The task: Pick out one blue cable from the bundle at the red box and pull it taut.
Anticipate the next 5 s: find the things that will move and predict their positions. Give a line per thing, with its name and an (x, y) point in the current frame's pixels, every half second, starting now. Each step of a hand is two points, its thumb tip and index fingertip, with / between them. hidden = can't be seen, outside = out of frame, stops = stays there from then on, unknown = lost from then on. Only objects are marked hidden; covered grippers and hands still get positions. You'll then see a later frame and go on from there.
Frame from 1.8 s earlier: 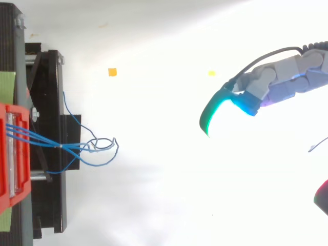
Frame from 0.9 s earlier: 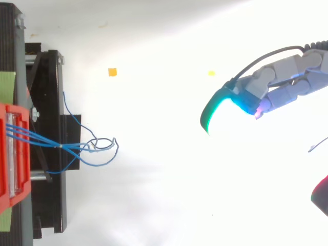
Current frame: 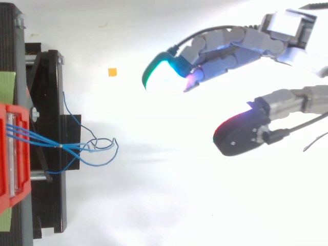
robot hand: (209, 137)/(155, 95) (169, 135)/(129, 94) (127, 141)/(95, 107) (121, 148)/(83, 120) (114, 156)/(72, 133) (107, 165)/(62, 144) (99, 174)/(53, 156) (100, 180)/(55, 164) (101, 184)/(57, 171) (101, 178)/(59, 168) (99, 172)/(58, 163)

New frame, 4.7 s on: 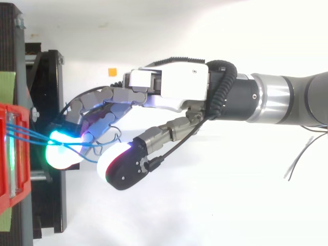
blue cable: (73, 139) (72, 140) (71, 140) (72, 140) (72, 140) (76, 138) (78, 143) (82, 145) (84, 145) stops
blue cable: (72, 134) (71, 135) (70, 135) (71, 136) (71, 136) (75, 135) (77, 142) (80, 145) (82, 146) stops
blue cable: (78, 147) (77, 147) (76, 147) (77, 147) (77, 147) (80, 145) (81, 148) (84, 151) (87, 152) stops
robot hand: (100, 175)/(59, 167) (99, 169)/(58, 161) (97, 163)/(56, 156) (96, 165)/(59, 158) (96, 166)/(62, 160) (93, 164)/(66, 162) (93, 165)/(70, 170) (89, 162)/(74, 173) (90, 162)/(76, 173) (98, 171)/(76, 174) (97, 175)/(77, 176)

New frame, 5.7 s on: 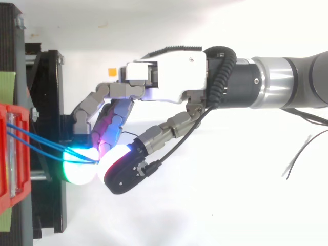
blue cable: (87, 151) (86, 151) (86, 150) (87, 148) (89, 146) (91, 147) (93, 150) (95, 149) (95, 147) (96, 146) (97, 144)
blue cable: (86, 152) (85, 152) (85, 151) (86, 149) (89, 147) (91, 146) (92, 147) (95, 149) (95, 148) (96, 146) (97, 143)
blue cable: (89, 156) (88, 156) (88, 155) (89, 153) (91, 152) (92, 153) (94, 155) (96, 154) (96, 153) stops
robot hand: (101, 179)/(82, 181) (101, 183)/(79, 181) (101, 183)/(78, 180) (101, 176)/(82, 177) (102, 172)/(85, 176) (106, 175)/(87, 174) (115, 184)/(92, 179) (112, 178)/(96, 178) (109, 171)/(96, 177) (113, 175)/(100, 175) (118, 174)/(106, 172)

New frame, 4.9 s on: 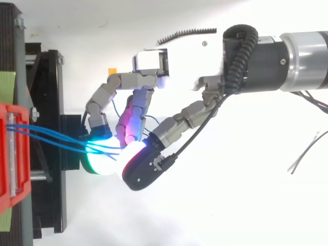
blue cable: (97, 144) (98, 144) (99, 144) (100, 143) (100, 143) (101, 142) (102, 141) (104, 138) (106, 132) (108, 131) (108, 130)
blue cable: (96, 143) (97, 143) (98, 143) (99, 143) (101, 141) (102, 141) (103, 141) (104, 138) (106, 133) stops
blue cable: (98, 151) (98, 152) (98, 154) (99, 154) (100, 152) (101, 151) (102, 150) (103, 146) (104, 142) stops
robot hand: (118, 175)/(106, 172) (117, 172)/(105, 173) (116, 170)/(104, 173) (117, 170)/(105, 173) (124, 174)/(108, 171) (126, 171)/(110, 170) (123, 163)/(114, 168) (124, 158)/(117, 163) (133, 158)/(121, 155) (139, 156)/(125, 153) (133, 147)/(127, 153)

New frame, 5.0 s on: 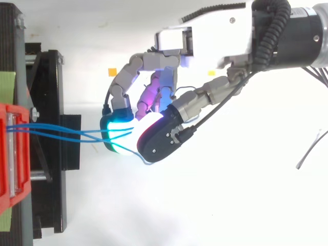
blue cable: (108, 130) (109, 126) (107, 118) (105, 113) (104, 117) (105, 120) (106, 124) (106, 126) stops
blue cable: (108, 132) (108, 129) (105, 122) (102, 118) (102, 123) (104, 127) (105, 136) (105, 141) (106, 139) stops
blue cable: (105, 141) (100, 144) (95, 141) (94, 138) (93, 144) (91, 145) (90, 147) (89, 148) (88, 147) stops
robot hand: (133, 147)/(127, 153) (131, 145)/(124, 151) (122, 137)/(116, 144) (111, 127)/(108, 138) (108, 128)/(106, 143) (113, 138)/(107, 144) (124, 153)/(108, 146) (129, 157)/(107, 149) (126, 154)/(106, 147) (122, 151)/(105, 146) (118, 147)/(105, 146)

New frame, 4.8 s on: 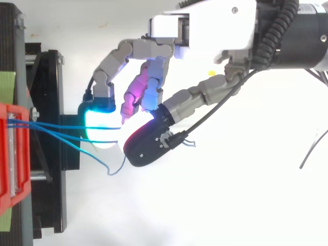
blue cable: (107, 128) (107, 128) (108, 128) (108, 130) (105, 137) (105, 141) (105, 127) (101, 108) (97, 113) (101, 131) (101, 138)
blue cable: (107, 138) (107, 139) (108, 140) (107, 141) (102, 148) (101, 151) (98, 137) (79, 115) (76, 115) (78, 127) (79, 129)
blue cable: (86, 147) (86, 146) (87, 146) (86, 148) (82, 151) (83, 152) (87, 146) (77, 125) (74, 124) (75, 136) (76, 138)
robot hand: (120, 149)/(104, 146) (115, 143)/(105, 146) (114, 142)/(107, 147) (115, 144)/(109, 147) (123, 152)/(117, 155) (136, 157)/(130, 161) (150, 138)/(144, 142) (148, 105)/(143, 113) (139, 115)/(134, 124) (141, 140)/(135, 148) (144, 145)/(137, 158)

